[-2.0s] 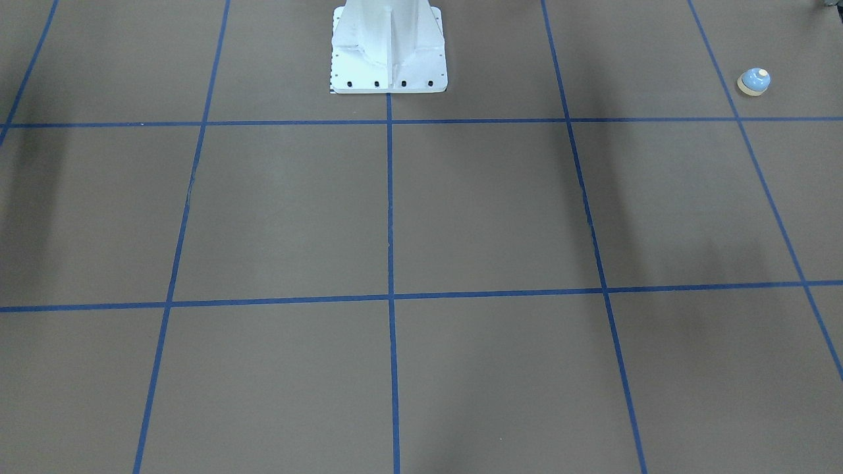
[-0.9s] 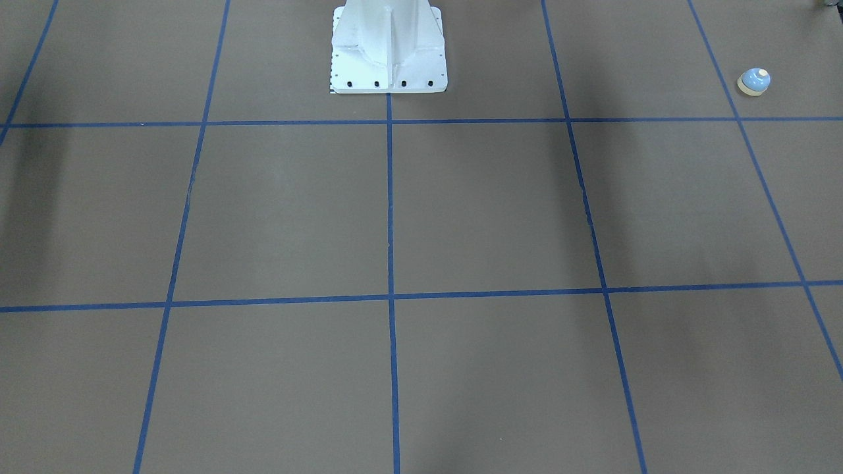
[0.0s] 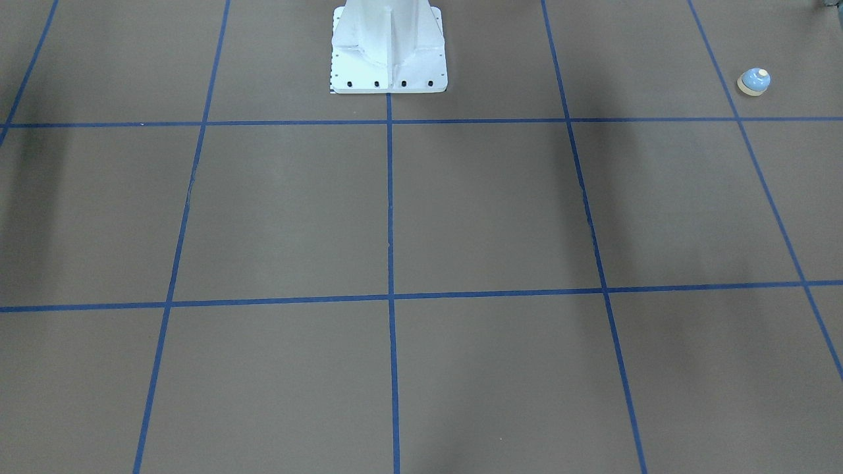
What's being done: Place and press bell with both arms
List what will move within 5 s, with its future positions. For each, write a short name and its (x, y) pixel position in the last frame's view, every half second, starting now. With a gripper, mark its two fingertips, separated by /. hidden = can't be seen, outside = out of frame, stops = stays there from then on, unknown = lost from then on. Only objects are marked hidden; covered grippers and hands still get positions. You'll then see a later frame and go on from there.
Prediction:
robot's left gripper: outside outside/(803, 139) (820, 115)/(779, 109) (793, 99)/(756, 92) (784, 85)/(748, 77) (784, 82)/(748, 74) (782, 84)/(747, 76) (780, 88)/(745, 80) (779, 89)/(744, 81) stops

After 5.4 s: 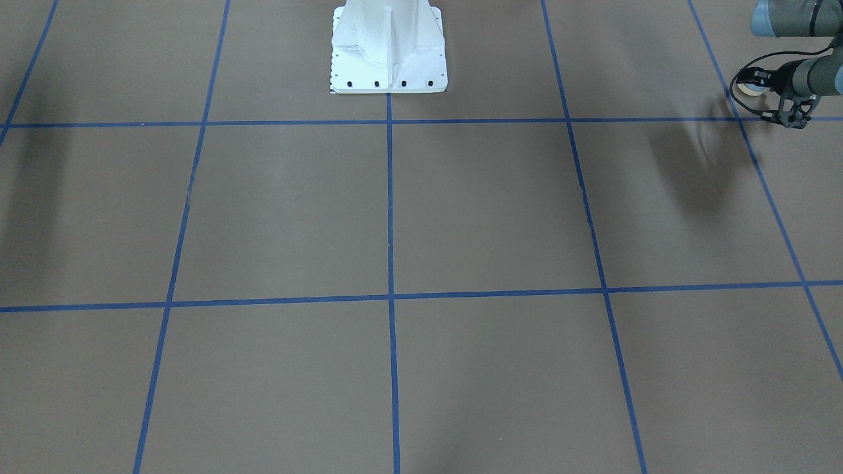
small blue bell: (753, 82) (751, 79) (750, 77) (741, 88) (718, 127) (696, 167) (613, 208) (496, 248) hidden hidden hidden
robot's left gripper: (770, 87)/(739, 79) (765, 84)/(742, 78) (764, 80)/(740, 73) (755, 86)/(732, 78) (748, 132)/(722, 124) (715, 174)/(685, 169) (625, 219)/(592, 218) (508, 248)/(476, 251) (439, 254)/(407, 259) (415, 250)/(384, 255) (419, 256)/(381, 262)

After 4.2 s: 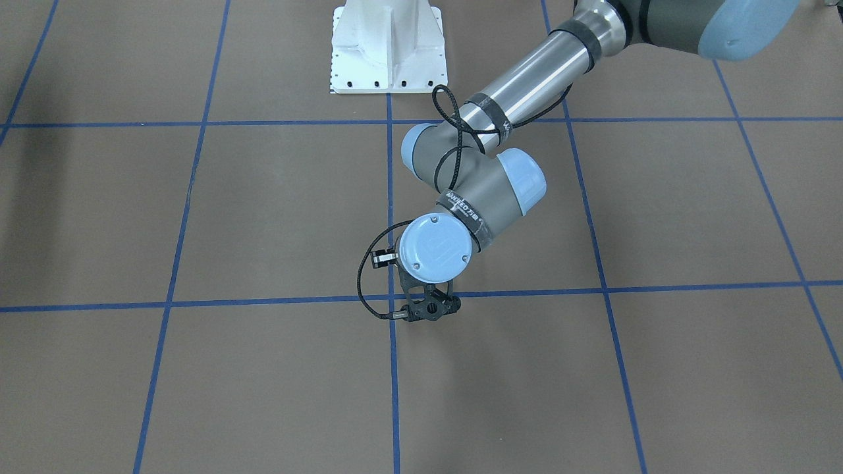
robot's left gripper: (426, 251)/(394, 256) (415, 250)/(384, 256) (423, 259)/(379, 265) (427, 266)/(378, 273) (503, 277)/(450, 282) (670, 259)/(614, 253) outside/(782, 222) outside outside outside outside
robot's right gripper: outside outside outside outside outside outside (103, 201)/(41, 216) (280, 203)/(222, 213) (352, 226)/(293, 232) (419, 245)/(373, 247) (411, 258)/(404, 258)

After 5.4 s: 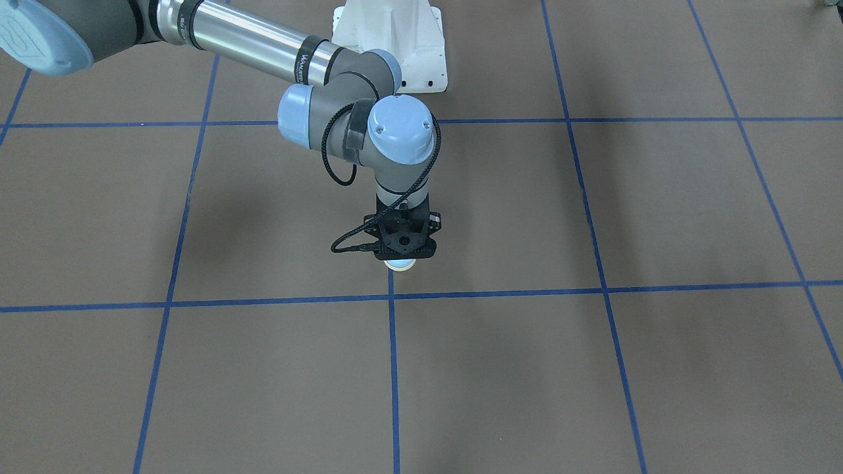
robot's right gripper: (407, 256)/(407, 256) (406, 253)/(406, 253) (408, 253)/(408, 253) (413, 254)/(408, 254) (364, 264)/(312, 268) (199, 266)/(130, 278) (7, 244)/outside outside outside outside outside

